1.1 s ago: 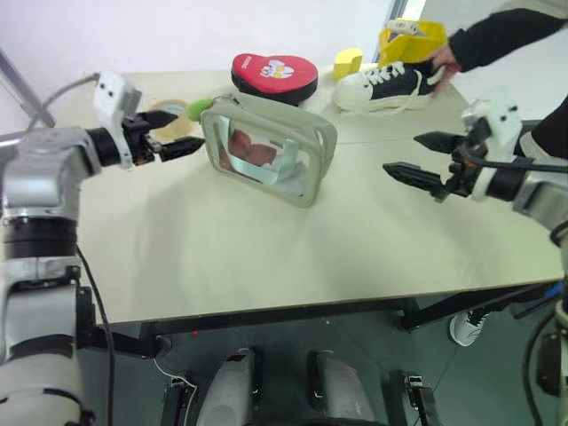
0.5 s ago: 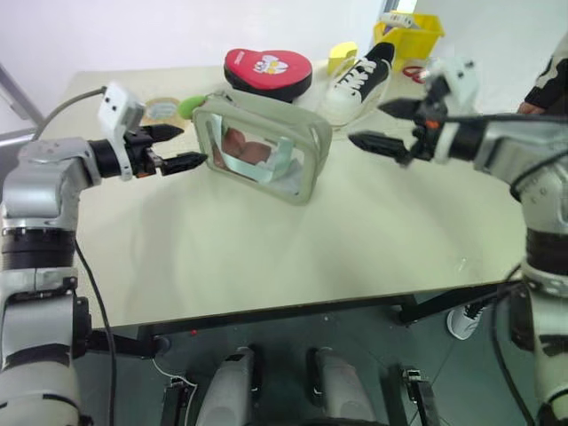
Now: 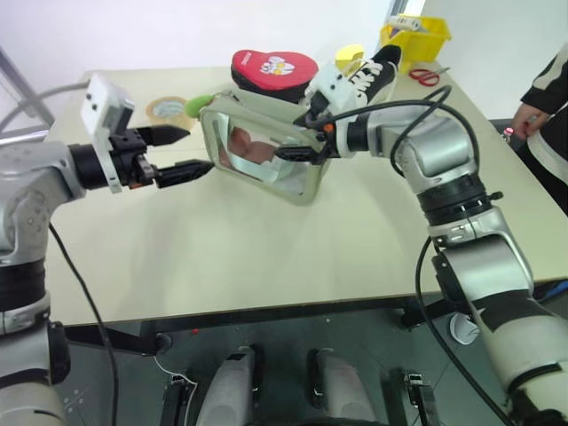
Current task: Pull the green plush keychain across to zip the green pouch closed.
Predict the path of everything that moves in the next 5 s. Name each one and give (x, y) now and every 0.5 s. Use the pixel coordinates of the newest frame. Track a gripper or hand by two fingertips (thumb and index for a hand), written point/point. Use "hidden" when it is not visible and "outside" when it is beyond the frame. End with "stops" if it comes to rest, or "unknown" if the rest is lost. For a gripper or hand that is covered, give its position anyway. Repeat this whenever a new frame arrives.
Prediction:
green pouch with clear window: (265, 146) (279, 151) (301, 155) (302, 157) (297, 159) (285, 165) (281, 174) (278, 183) stops
green plush keychain: (199, 106) (209, 117) (230, 131) (229, 132) (221, 134) (205, 141) (200, 153) (194, 165) (193, 164) (205, 159) (242, 153)
left gripper: (190, 132)/(215, 164) (194, 139)/(218, 170) (198, 143)/(223, 173) (201, 143)/(225, 173) (195, 142)/(220, 171) (187, 143)/(212, 174) (184, 145)/(208, 175) (182, 146)/(204, 177) (189, 154)/(202, 173) (206, 157)/(210, 167) (234, 142)/(245, 169)
right gripper: (293, 122)/(274, 153) (310, 137)/(299, 153) (338, 128)/(332, 148) (321, 118)/(316, 144) (295, 130)/(287, 148) (294, 137)/(287, 152) (313, 151)/(307, 169) (333, 165)/(327, 186) (336, 169)/(331, 178) (334, 168)/(329, 178) (332, 168)/(326, 177)

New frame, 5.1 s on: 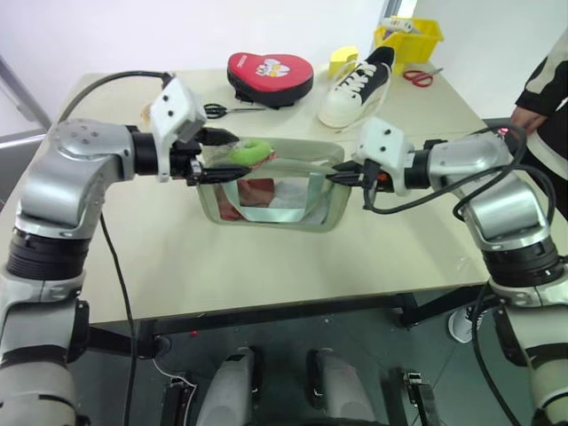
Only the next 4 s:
green plush keychain: (249, 152) (249, 152) (250, 154) (253, 155) (252, 159) (266, 158) (337, 150) (393, 144) hidden
left gripper: (240, 139)/(252, 170) (205, 154)/(216, 176) (210, 171)/(218, 181) (211, 172)/(219, 180) (211, 174)/(219, 182) (212, 175)/(220, 183) (217, 177)/(225, 184) stops
right gripper: (331, 168)/(325, 177) (330, 168)/(324, 177) (329, 161)/(323, 180) (325, 142)/(317, 187) (274, 145)/(270, 183) (259, 148)/(257, 169) (329, 147)/(327, 161) (378, 154)/(375, 164) (346, 191)/(343, 200)
human hand: (524, 135)/(515, 140) (521, 134)/(513, 140) (521, 134)/(513, 139) (522, 131)/(514, 136) (517, 137)/(509, 141) (515, 140)/(506, 145) (516, 140)/(507, 144) (515, 140)/(507, 144) (508, 141)/(500, 145)

